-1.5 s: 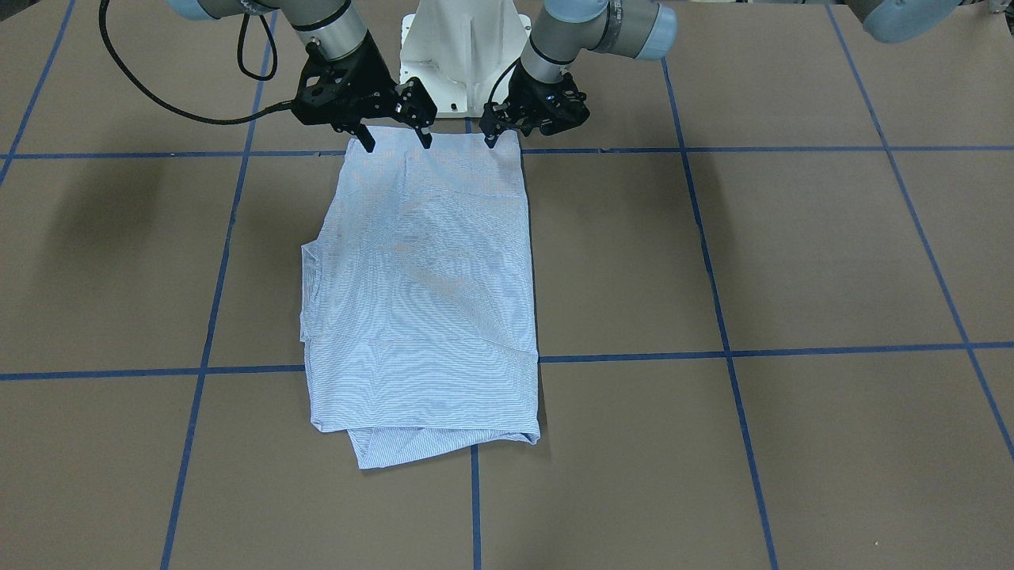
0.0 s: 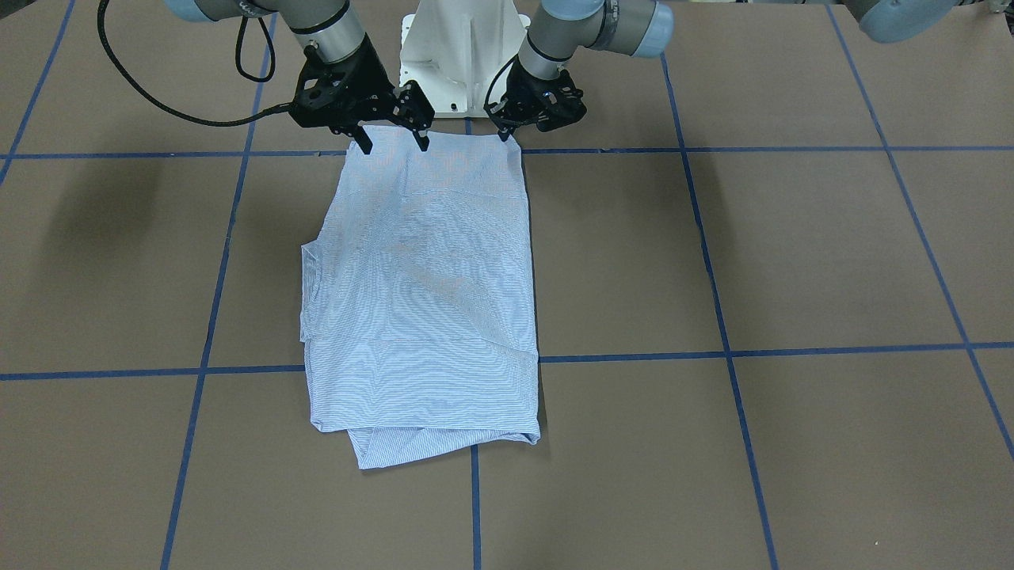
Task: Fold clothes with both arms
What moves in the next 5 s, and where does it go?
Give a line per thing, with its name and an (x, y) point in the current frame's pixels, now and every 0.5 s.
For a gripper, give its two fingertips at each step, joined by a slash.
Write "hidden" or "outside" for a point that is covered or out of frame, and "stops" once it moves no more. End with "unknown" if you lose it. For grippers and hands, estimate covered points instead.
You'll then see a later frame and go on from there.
robot's right gripper: (424, 149)/(372, 153) (420, 152)/(369, 153) (408, 144)/(363, 134) (398, 133)/(358, 118) (392, 147)/(351, 130) (390, 152)/(349, 134) (400, 154)/(360, 137) (401, 155)/(361, 137) (399, 154)/(358, 136) (398, 154)/(360, 137) (393, 155)/(368, 144)

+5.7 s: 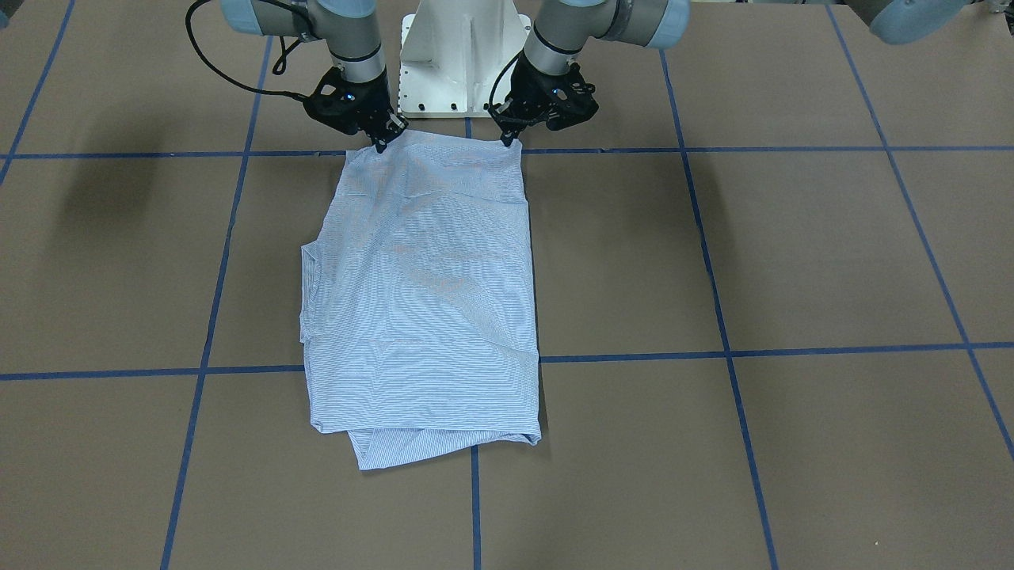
light blue striped shirt: (426, 301) (428, 282) (430, 264) (435, 240) (442, 211) (449, 181) (453, 189) (454, 212) (456, 235) (454, 256) (451, 272)
robot's left gripper: (506, 145)/(505, 145) (500, 120)/(500, 121) (503, 99)/(503, 99) (511, 58)/(511, 58) (504, 8)/(503, 8) (507, 9)/(507, 9) (507, 56)/(506, 57) (515, 127)/(515, 127) (525, 198)/(525, 198) (532, 236)/(532, 236) (530, 236)/(529, 236)
robot's right gripper: (381, 151)/(380, 151) (382, 142)/(382, 142) (388, 108)/(387, 108) (381, 72)/(381, 72) (379, 25)/(379, 25) (374, 39)/(373, 39) (386, 85)/(386, 85) (383, 152)/(383, 152) (386, 214)/(385, 214) (383, 247)/(383, 247) (369, 255)/(369, 254)

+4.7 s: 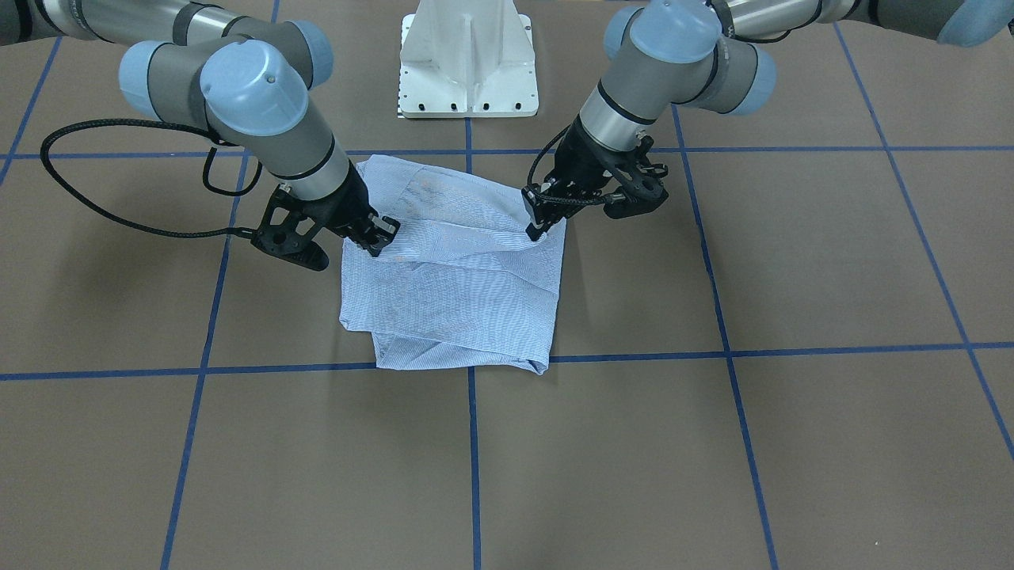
light blue striped shirt: (453, 266) (448, 276) (445, 284) (444, 286) stops
robot's left gripper: (532, 238)/(532, 238) (524, 233)/(524, 233) (516, 254)/(515, 254) (517, 292)/(517, 292) (524, 309)/(524, 309) (523, 312)/(523, 312) (572, 327)/(542, 340) (606, 327)/(564, 345) stops
robot's right gripper: (378, 251)/(377, 251) (364, 257)/(363, 257) (363, 278)/(363, 278) (372, 306)/(372, 306) (368, 316)/(367, 316) (372, 320)/(358, 314) (387, 323)/(336, 306) (413, 307)/(355, 308) (412, 297)/(358, 320) (411, 285)/(367, 313) (412, 278)/(379, 301)

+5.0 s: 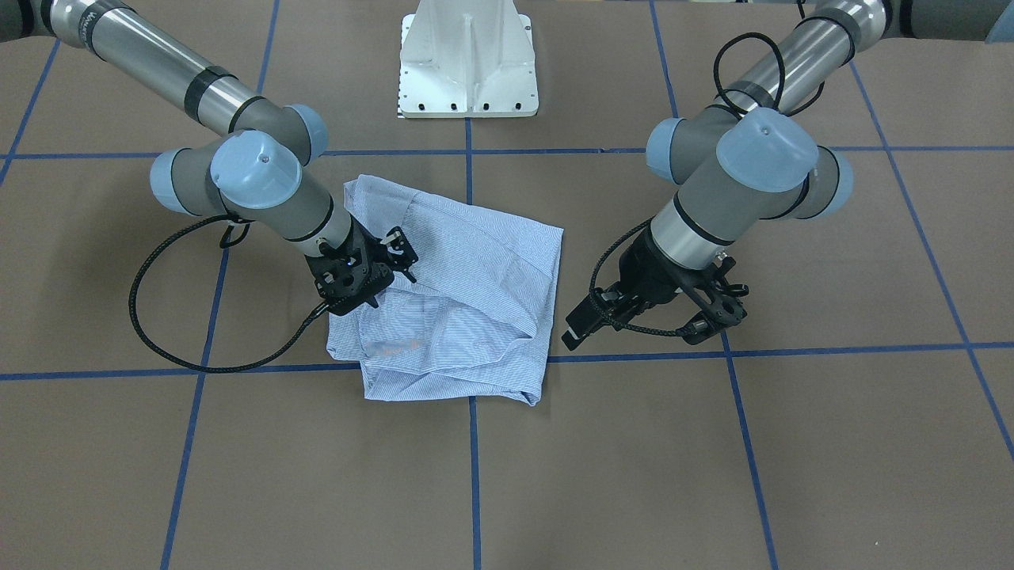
light blue striped shirt: (444, 293) (443, 294) (442, 294) (439, 298) (433, 306) (426, 313) stops
robot's left gripper: (611, 328)/(568, 345) (611, 328)/(568, 344) (609, 326)/(566, 342) (608, 325)/(564, 341) (606, 325)/(563, 341) (614, 328)/(571, 345) (701, 322)/(655, 326) (846, 314)/(792, 309) (991, 296)/(926, 289) outside/(996, 257) outside/(1006, 251)
robot's right gripper: (412, 278)/(379, 301) (408, 280)/(390, 292) (396, 288)/(396, 288) (373, 309)/(373, 309) (366, 327)/(365, 327) (377, 323)/(335, 343) (313, 314)/(250, 333) (200, 280)/(128, 284) (32, 262)/outside outside outside

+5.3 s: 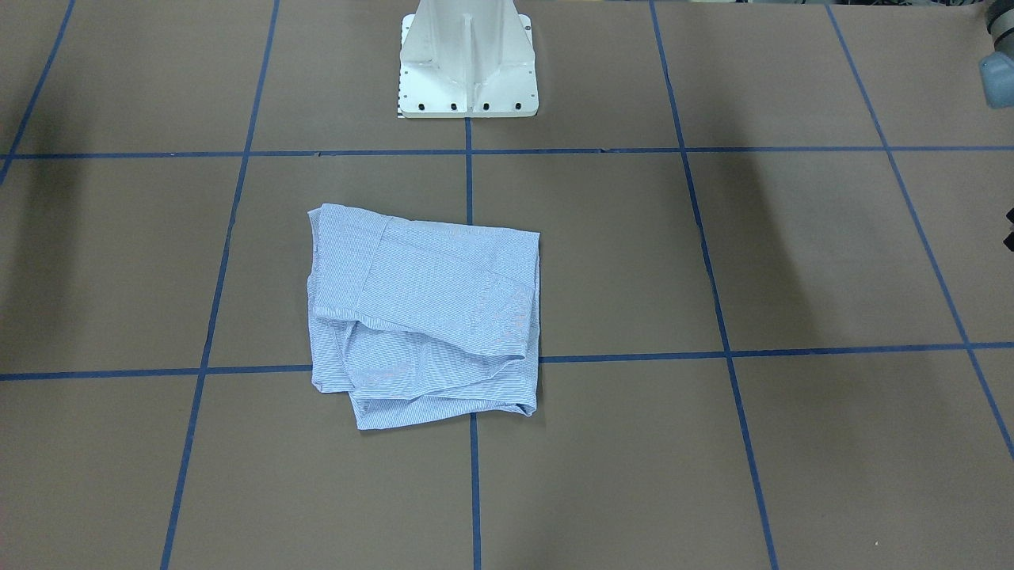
robot's left gripper: outside/(1010, 249) outside outside outside outside outside outside outside outside outside outside

